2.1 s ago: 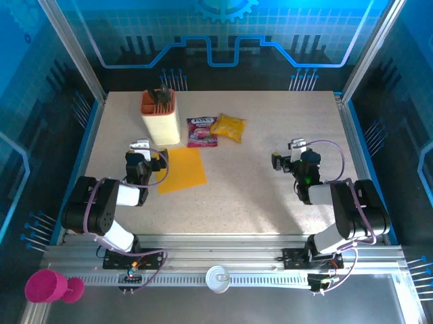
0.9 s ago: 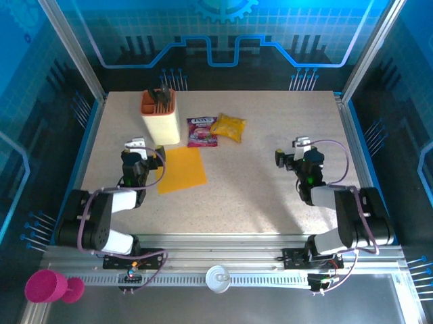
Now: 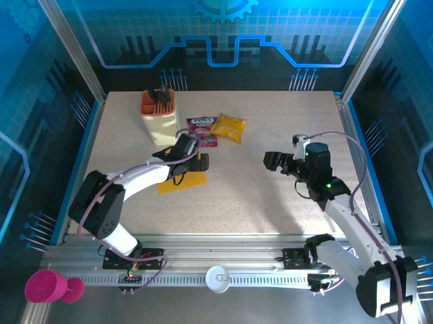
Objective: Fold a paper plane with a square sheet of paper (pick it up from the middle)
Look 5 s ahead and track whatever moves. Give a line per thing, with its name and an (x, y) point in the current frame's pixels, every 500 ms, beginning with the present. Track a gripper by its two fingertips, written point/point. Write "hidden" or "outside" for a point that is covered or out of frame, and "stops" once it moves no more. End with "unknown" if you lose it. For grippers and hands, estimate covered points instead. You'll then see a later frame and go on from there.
orange square paper sheet: (180, 169) (183, 172) (186, 178) (189, 185) stops
robot's left gripper: (180, 161)/(203, 161) (184, 168)/(206, 167) (193, 183)/(215, 185) (186, 170)/(211, 169) (177, 182)/(201, 180) (180, 187)/(203, 186) (181, 188)/(203, 187) (182, 188)/(200, 188) (182, 182)/(203, 182) (183, 184)/(204, 184) (183, 185)/(200, 185)
robot's right gripper: (267, 154)/(286, 157) (270, 162)/(291, 166) (272, 163)/(292, 168) (269, 165)/(288, 171) (238, 192)/(258, 190) (235, 193)/(255, 191) (234, 192)/(255, 190) (236, 192)/(257, 190) (236, 192)/(257, 190) (237, 193)/(258, 191) (240, 192)/(261, 191)

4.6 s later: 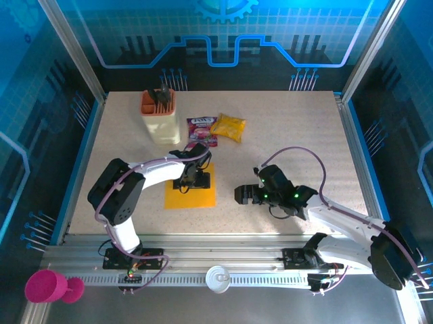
orange square paper sheet: (190, 185) (190, 185) (190, 186) (191, 186) (190, 185) (192, 187) (192, 187) (192, 187) (190, 188) (204, 178) (232, 173)
robot's left gripper: (183, 185)/(203, 185) (183, 185)/(200, 185) (183, 185)/(201, 184) (182, 187)/(201, 186) (183, 187)/(196, 187) (184, 186)/(200, 186) (186, 179)/(206, 177) (181, 184)/(202, 181) (182, 185)/(197, 182) (194, 173)/(203, 171) (227, 169)/(234, 167)
robot's right gripper: (238, 193)/(259, 191) (241, 192)/(261, 191) (240, 192)/(261, 191) (241, 192)/(262, 191) (243, 190)/(264, 190) (244, 189)/(265, 189) (244, 190)/(264, 190) (246, 190)/(267, 191) (249, 189)/(269, 190) (249, 189)/(269, 191) (257, 183)/(277, 187)

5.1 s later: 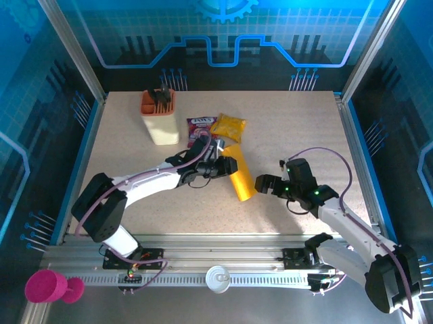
orange square paper sheet: (238, 172) (234, 180) (230, 186) (228, 184) (227, 182) (226, 182) (226, 182) (226, 187) (225, 182) stops
robot's left gripper: (229, 169)/(237, 167) (225, 182)/(232, 181) (218, 181)/(228, 181) (213, 179)/(227, 178) (209, 175)/(223, 173) (205, 175)/(219, 173) (205, 174)/(219, 172) (208, 171)/(221, 168) (211, 162)/(224, 159) (203, 165)/(217, 161) (204, 180)/(220, 179)
robot's right gripper: (258, 183)/(278, 187) (256, 185)/(276, 189) (244, 184)/(263, 187) (242, 181)/(260, 185) (237, 172)/(248, 176) (230, 173)/(238, 177) (230, 173)/(231, 173) (232, 184)/(232, 184) (232, 176)/(232, 176) stops

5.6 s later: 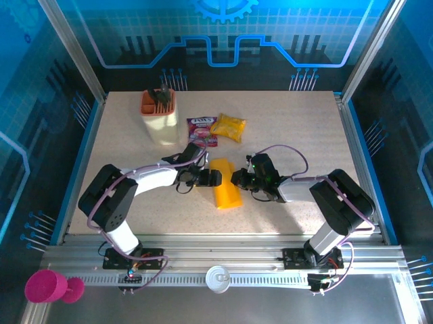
robot's left gripper: (202, 182)/(219, 181) (203, 181)/(220, 182) (207, 178)/(224, 179) (207, 179)/(223, 181) (206, 180)/(223, 182) (208, 178)/(225, 181) (209, 178)/(226, 181) (210, 178)/(226, 181) (211, 177)/(228, 180) (211, 173)/(228, 174) (207, 178)/(223, 180)
robot's right gripper: (231, 179)/(232, 179) (233, 174)/(239, 176) (242, 172)/(249, 176) (244, 174)/(251, 177) (244, 176)/(248, 178) (242, 178)/(245, 180) (240, 183)/(241, 183) (235, 183)/(236, 183) stops

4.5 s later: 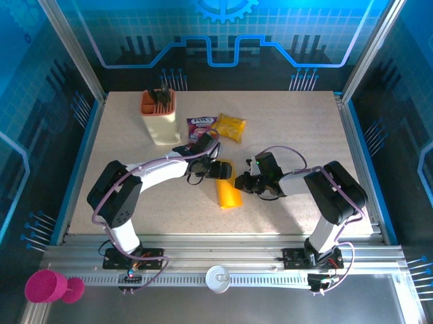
robot's left gripper: (211, 173)/(228, 174) (207, 178)/(223, 180) (203, 181)/(219, 183) (203, 181)/(219, 183) (203, 181)/(219, 183) (203, 181)/(219, 183) (203, 181)/(219, 183) (207, 176)/(221, 178) (219, 178)/(224, 178) (217, 185)/(221, 185) (216, 181)/(219, 182)
robot's right gripper: (234, 186)/(235, 186) (234, 186)/(235, 186) (233, 186)/(234, 186) (238, 169)/(240, 170) (247, 171)/(249, 172) (233, 180)/(234, 181) (231, 184)/(232, 184) stops

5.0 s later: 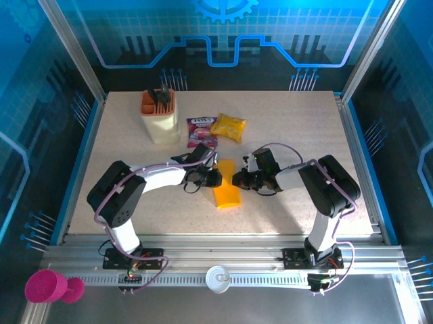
robot's left gripper: (216, 182)/(219, 182) (218, 173)/(220, 173) (217, 175)/(217, 175) (218, 168)/(219, 168) (219, 186)/(221, 186) (223, 195)/(224, 196) (223, 199)/(223, 200) (223, 200)/(224, 200) (223, 199)/(224, 200) (223, 198)/(223, 198) (225, 195)/(225, 195)
robot's right gripper: (231, 184)/(231, 184) (231, 184)/(231, 185) (231, 185)/(231, 185) (231, 185)/(231, 185) (231, 185)/(231, 185) (231, 185)/(231, 185) (231, 185)/(231, 185) (234, 183)/(235, 183) (242, 186)/(242, 186) (240, 188)/(241, 189) (236, 185)/(236, 185)

